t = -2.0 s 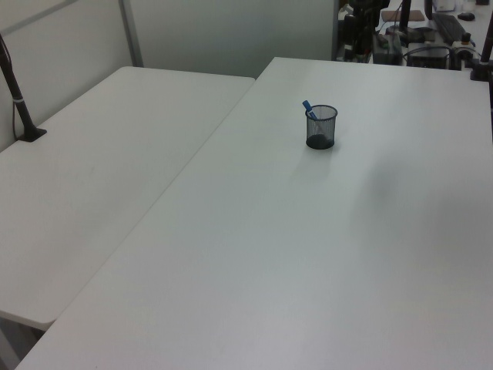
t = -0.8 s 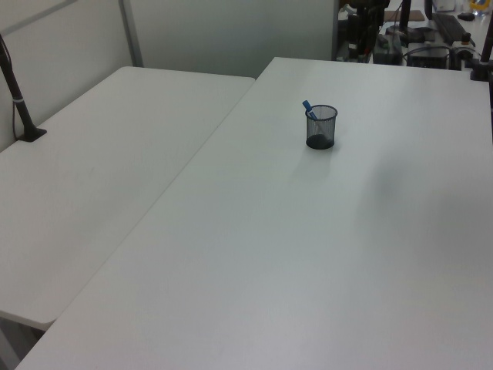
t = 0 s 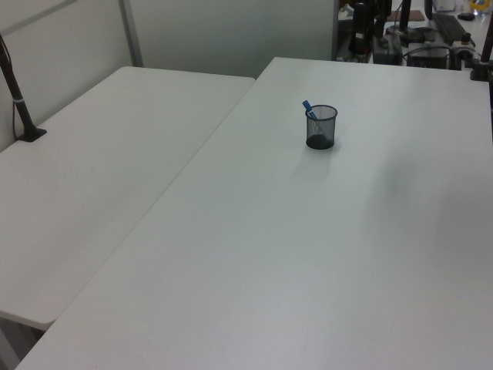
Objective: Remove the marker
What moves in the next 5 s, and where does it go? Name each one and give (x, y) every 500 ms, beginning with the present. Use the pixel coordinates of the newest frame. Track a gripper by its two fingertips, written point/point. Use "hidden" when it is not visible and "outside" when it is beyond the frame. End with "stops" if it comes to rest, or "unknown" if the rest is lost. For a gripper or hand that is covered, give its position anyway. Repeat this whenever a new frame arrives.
gripper: (378, 37)/(361, 48) (378, 38)/(365, 49) (383, 42)/(371, 54) (382, 44)/(370, 55) (381, 46)/(371, 58) (370, 60)/(360, 72) (341, 64)/(329, 77) (323, 75)/(311, 87) (318, 88)/(307, 99) (315, 91)/(304, 102) (311, 102)/(303, 112)

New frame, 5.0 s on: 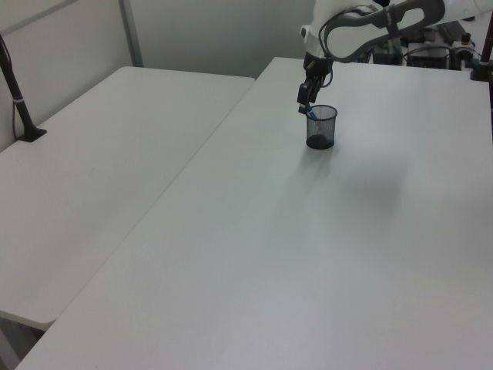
blue and white marker: (316, 121) (317, 122) (319, 119) (318, 93) (325, 63) (337, 60) (343, 90) (343, 135) (340, 156) (334, 175) (330, 181)
gripper: (311, 102)/(303, 112) (308, 109)/(304, 113) (308, 106)/(305, 109) (306, 83)/(304, 86) (311, 40)/(308, 42) (326, 32)/(324, 34) (329, 72)/(327, 74) (322, 123)/(320, 126) (317, 146)/(316, 150) (312, 164)/(311, 168) (313, 167)/(311, 174)

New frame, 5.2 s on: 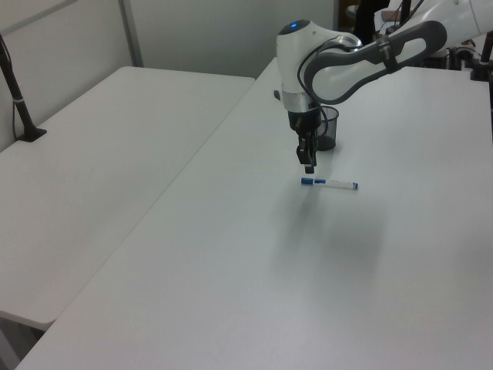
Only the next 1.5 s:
gripper: (312, 166)/(310, 173) (313, 155)/(306, 172) (326, 113)/(315, 129) (349, 76)/(336, 90)

